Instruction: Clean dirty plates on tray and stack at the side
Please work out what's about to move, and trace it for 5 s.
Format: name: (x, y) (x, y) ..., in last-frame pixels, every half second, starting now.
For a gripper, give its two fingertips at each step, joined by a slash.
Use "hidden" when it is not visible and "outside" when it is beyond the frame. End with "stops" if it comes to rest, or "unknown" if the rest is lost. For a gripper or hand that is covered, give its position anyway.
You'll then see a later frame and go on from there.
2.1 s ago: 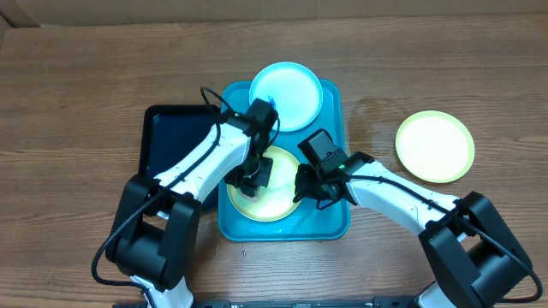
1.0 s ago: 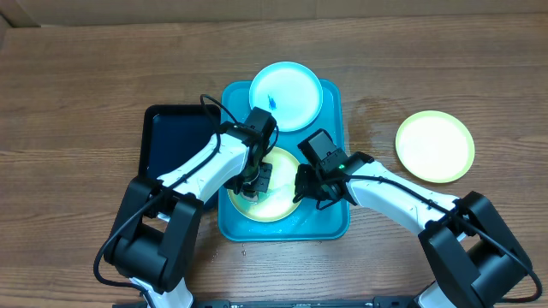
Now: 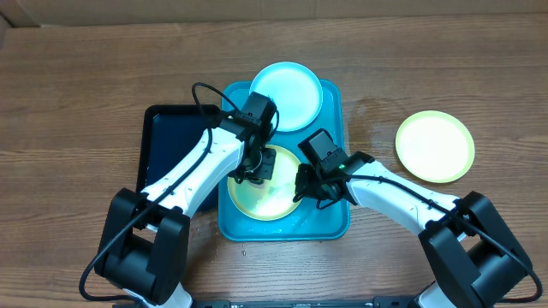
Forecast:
yellow plate: (265, 182) (265, 183) (265, 183) (265, 183) (265, 183) (265, 183) (265, 183) (264, 178) (270, 157) (211, 139) (184, 148)
green sponge: (256, 175) (246, 184) (271, 175) (184, 154) (175, 170) (174, 173) (174, 167) (174, 166) (174, 166) (174, 166) hidden
robot's left gripper: (257, 174)/(257, 174) (242, 181)/(242, 181) (272, 183)/(272, 183) (184, 150)/(184, 150) (172, 167)/(172, 167) (163, 160)/(170, 158) (146, 128)/(160, 122) (102, 148)/(145, 121) stops
robot's right gripper: (305, 191)/(305, 191) (305, 191)/(305, 191) (305, 191)/(305, 191) (305, 191)/(305, 191) (305, 191)/(305, 191) (302, 190)/(309, 192) (297, 184)/(312, 186) (304, 183)/(304, 183) (310, 163)/(311, 164) (256, 140)/(256, 140) (225, 134)/(225, 134)

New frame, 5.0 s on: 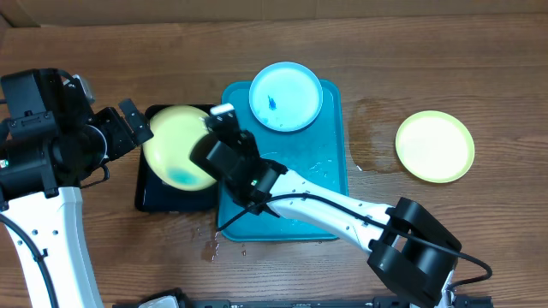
yellow plate: (184, 148) (147, 105) (132, 86) (121, 70) (136, 71) (196, 114) (282, 105) (401, 116) (442, 141) (433, 142) (427, 136)
yellow plate: (435, 146) (435, 146) (435, 146) (435, 146) (435, 146) (435, 146) (435, 146) (435, 146) (435, 146) (433, 144) (427, 138)
robot's right gripper: (225, 134)/(225, 134) (182, 79)/(182, 78) (170, 61)/(170, 61) (169, 61)/(169, 61) (185, 60)/(186, 60) (242, 108)/(242, 108) (338, 103)/(338, 103) (455, 139)/(455, 140) (481, 170)/(483, 171) (447, 162)/(467, 180) (400, 155)/(430, 171)

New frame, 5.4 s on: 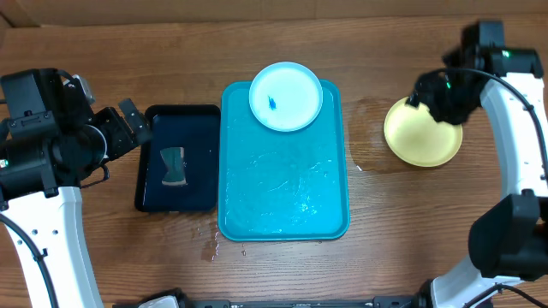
light blue plate: (286, 97) (286, 97) (286, 97) (286, 97) (286, 97) (286, 97) (286, 97) (285, 103) (288, 132) (279, 153) (277, 155)
robot's right gripper: (402, 101)/(426, 110) (344, 86)/(344, 86) (318, 85)/(328, 84) (309, 92)/(327, 90) (309, 95)/(327, 93) (311, 87)/(326, 86) (323, 94)/(330, 93) (326, 104)/(326, 104) (335, 148)/(336, 148) (317, 162)/(319, 163) (315, 168)/(325, 171)

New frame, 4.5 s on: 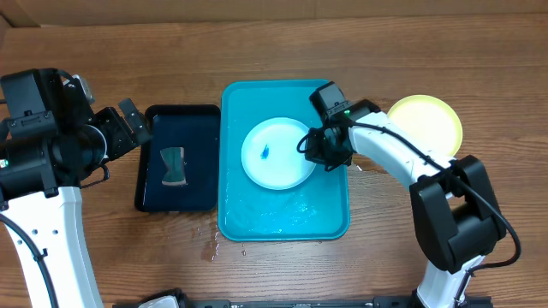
robot's left gripper: (103, 149)/(146, 121) (103, 149)/(146, 121) (103, 149)/(146, 121) (103, 149)/(146, 121) (103, 149)/(146, 121) (103, 149)/(146, 121) (98, 134)/(140, 106) (143, 138)/(152, 133) (156, 154)/(170, 149) (159, 164)/(172, 160) (163, 165)/(174, 162)
robot's right gripper: (317, 162)/(319, 163) (315, 168)/(325, 171) (317, 170)/(319, 171) (316, 164)/(321, 165) (315, 171)/(316, 171) (305, 170)/(330, 176) (299, 168)/(336, 176) (297, 165)/(333, 173) stops

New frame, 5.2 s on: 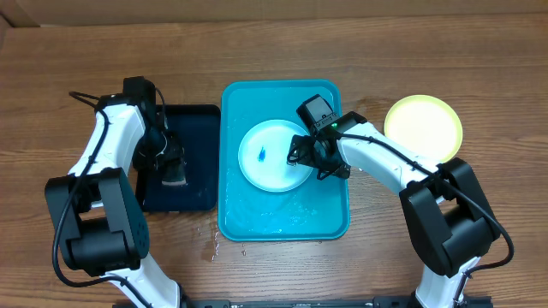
light blue plate: (276, 156) (276, 156) (276, 156) (276, 156) (276, 156) (277, 153) (277, 154) (276, 159) (275, 162) (271, 167) (270, 169)
green sponge: (174, 166) (174, 166) (174, 166) (176, 171) (168, 151) (171, 141) (178, 130) (246, 128) (264, 127) (264, 133) (260, 143)
robot's left gripper: (164, 168)/(176, 165) (171, 166)/(183, 163) (169, 166)/(182, 163) (176, 171)/(177, 171) (167, 147)/(168, 147) (171, 135)/(172, 135) (179, 126)/(180, 126) (245, 129)/(245, 129) (259, 127)/(260, 127) (261, 133)/(261, 133) (258, 144)/(258, 144)
robot's right gripper: (297, 164)/(333, 173) (297, 165)/(334, 173) (297, 165)/(334, 173) (297, 165)/(334, 174) (312, 164)/(324, 167) (317, 165)/(318, 165) (316, 166)/(316, 166) (315, 172)/(315, 172) (314, 175)/(314, 175) (308, 178)/(309, 178) (306, 177)/(310, 178)

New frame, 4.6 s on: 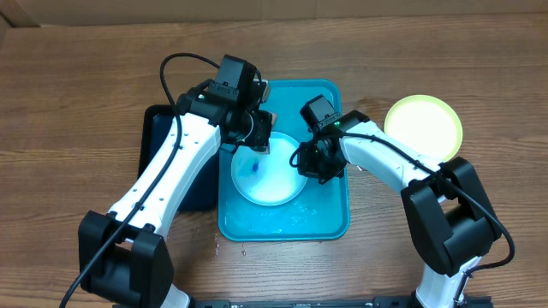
green sponge: (265, 134) (259, 145) (257, 157) (256, 155) (249, 162) (247, 163) (247, 167) (246, 171) stops
robot's left gripper: (261, 134)/(261, 134) (258, 145)/(258, 145) (257, 154)/(258, 154) (257, 151)/(258, 151) (249, 158)/(250, 158) (249, 158)/(249, 158) (247, 163)/(248, 163) (247, 169)/(247, 169) (247, 171)/(248, 171) (271, 170)/(271, 170) (262, 138)/(263, 138)

